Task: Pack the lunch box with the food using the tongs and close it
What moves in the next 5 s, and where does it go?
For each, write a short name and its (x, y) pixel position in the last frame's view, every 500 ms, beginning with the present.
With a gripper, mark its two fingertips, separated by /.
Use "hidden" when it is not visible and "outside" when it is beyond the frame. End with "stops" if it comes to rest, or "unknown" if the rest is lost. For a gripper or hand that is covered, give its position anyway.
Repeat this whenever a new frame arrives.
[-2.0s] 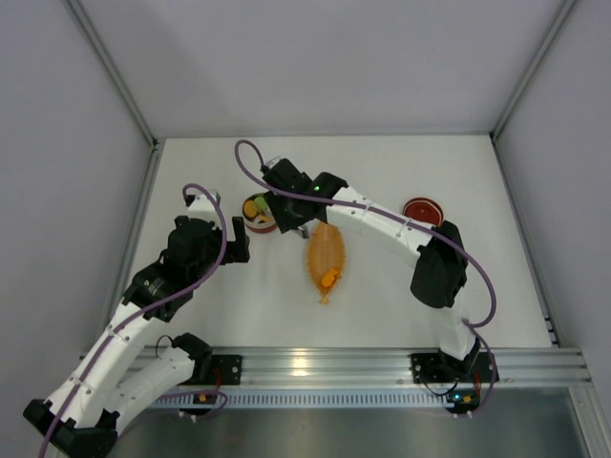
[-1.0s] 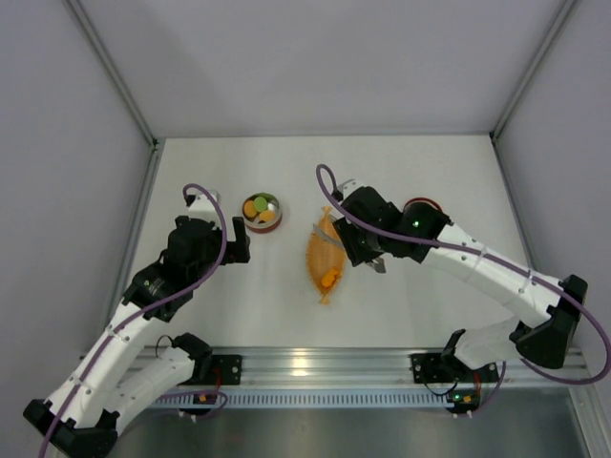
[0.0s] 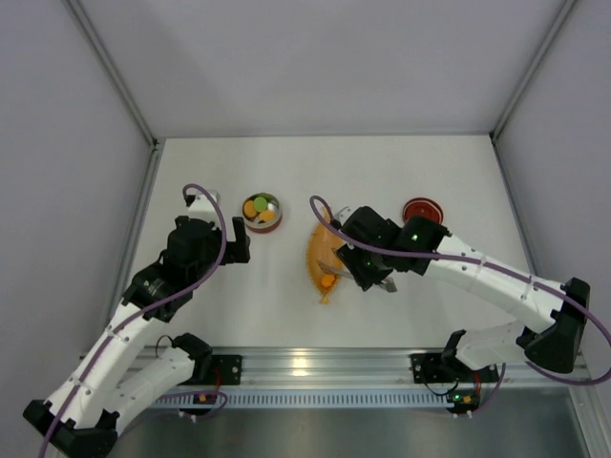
metal tongs: (357, 270) (357, 274) (356, 277) (353, 275) (350, 273) (349, 272) (348, 272) (348, 273) (348, 275) (346, 271) (343, 262)
orange food piece: (329, 278) (329, 278) (329, 278) (329, 275) (330, 274) (330, 273) (330, 272) (330, 272) (330, 272) (330, 269) (330, 264)
robot's right gripper: (359, 281)/(370, 272) (359, 287)/(372, 275) (358, 290)/(370, 279) (358, 291)/(369, 279) (354, 286)/(365, 275) (354, 284)/(365, 273) (355, 283)/(366, 272) (354, 285)/(365, 274) (354, 287)/(363, 277) (352, 281)/(358, 274) (345, 268)/(354, 259)

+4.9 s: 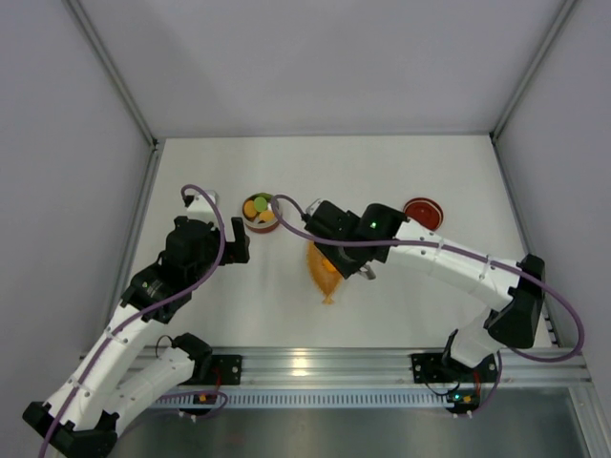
metal tongs: (343, 261) (344, 264) (344, 267) (343, 267) (343, 265) (330, 246) (312, 225) (289, 217) (282, 215) stops
orange food piece: (330, 264) hidden hidden hidden hidden hidden (285, 205) (269, 208) (265, 209) (261, 212) (257, 216)
robot's right gripper: (345, 267)/(354, 259) (348, 273)/(358, 263) (349, 279)/(359, 269) (349, 282)/(358, 273) (350, 277)/(357, 271) (343, 260)/(350, 254) (318, 236)/(326, 230) (295, 228)/(302, 223) (284, 221)/(290, 217) stops

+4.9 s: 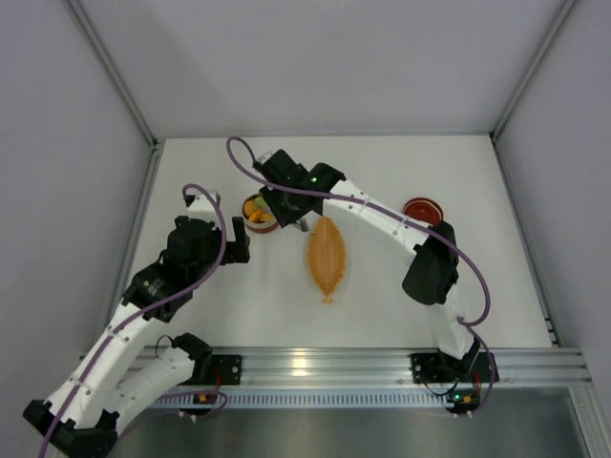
metal tongs: (281, 213) (304, 211) (360, 184) (366, 188) (362, 192) (358, 207) stops
round red lid: (422, 215) (422, 215) (422, 215) (422, 215) (422, 215) (422, 215) (422, 215) (422, 215) (422, 215) (422, 215) (403, 210)
robot's right gripper: (282, 221)/(291, 215) (298, 223)/(307, 218) (362, 187)/(373, 186) (364, 197)/(378, 196) (357, 201)/(378, 199) (357, 197)/(381, 195) (432, 217)/(448, 223) (445, 223)/(453, 228) (441, 222)/(449, 227) (441, 225)/(445, 227) (438, 225)/(438, 225)

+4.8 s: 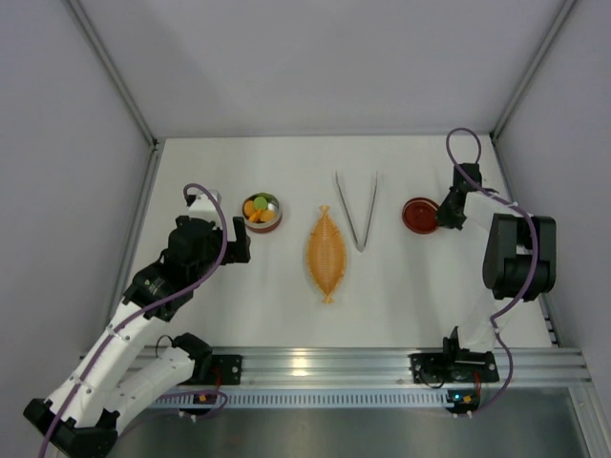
round red lid: (421, 215) (374, 202) (328, 192) (314, 190) (307, 189) (304, 185) (307, 178) (309, 176) (306, 178) stops
robot's left gripper: (212, 238)/(248, 239) (213, 238)/(249, 239) (227, 240)/(261, 242) (246, 220)/(277, 223) (255, 212)/(284, 215) (276, 188)/(300, 191) (284, 180)/(307, 183) (292, 174)/(311, 180) (289, 174)/(308, 181) (280, 176)/(301, 183) (278, 180)/(298, 189)
robot's right gripper: (441, 225)/(441, 225) (418, 211)/(418, 212) (339, 195)/(339, 195) (313, 198)/(313, 198) (305, 203)/(305, 204) (301, 201)/(301, 201) (301, 193)/(301, 193) (300, 191)/(300, 191) stops

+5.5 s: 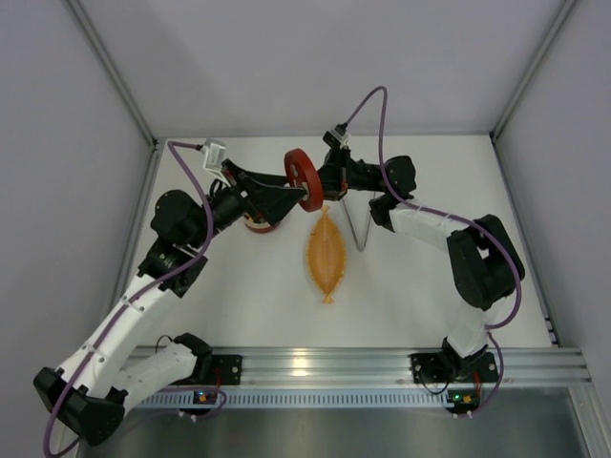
round red lid: (304, 180) (304, 180) (305, 179) (305, 179) (305, 179) (304, 181) (301, 181) (296, 177) (282, 153) (274, 165) (266, 179)
robot's left gripper: (288, 177)/(305, 188) (292, 174)/(308, 184) (293, 169)/(307, 177) (295, 169)/(306, 176) (295, 169)/(306, 177) (295, 170)/(305, 177) (291, 171)/(302, 177) (286, 168)/(298, 174) (266, 148)/(285, 148) (259, 161)/(281, 158) (249, 179)/(268, 176)
robot's right gripper: (296, 189)/(296, 190) (296, 189)/(296, 190) (296, 188)/(296, 188) (294, 187)/(294, 188) (294, 187)/(294, 187) (293, 187)/(293, 188) (294, 186)/(292, 188) (296, 188)/(297, 190) (331, 180)/(337, 181) (363, 194)/(372, 194) (367, 209)/(377, 209)

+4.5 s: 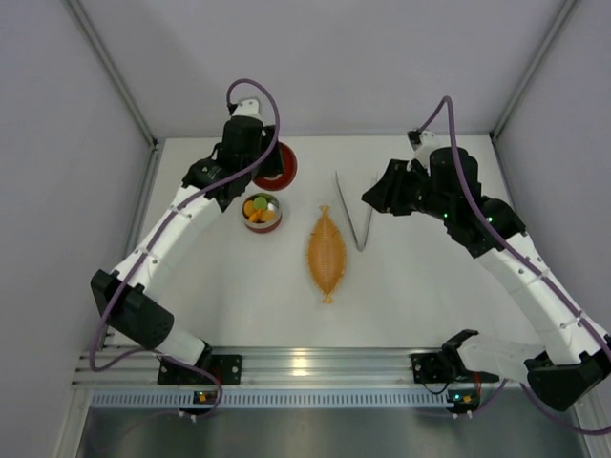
round red lid: (273, 166) (265, 180) (260, 194) (260, 205) stops
robot's left gripper: (259, 161)/(280, 159) (250, 180)/(269, 176) (249, 190)/(267, 186) (249, 202)/(267, 198) (249, 205)/(267, 202) (247, 204)/(265, 201) (247, 204)/(265, 201) (248, 204)/(266, 201) (249, 201)/(267, 198) (248, 200)/(271, 195) (244, 203)/(270, 199)
robot's right gripper: (364, 195)/(373, 195) (367, 210)/(377, 209) (367, 218)/(376, 217) (367, 220)/(376, 220) (366, 222)/(375, 221) (366, 222)/(375, 221) (366, 225)/(375, 224) (367, 228)/(376, 226) stops

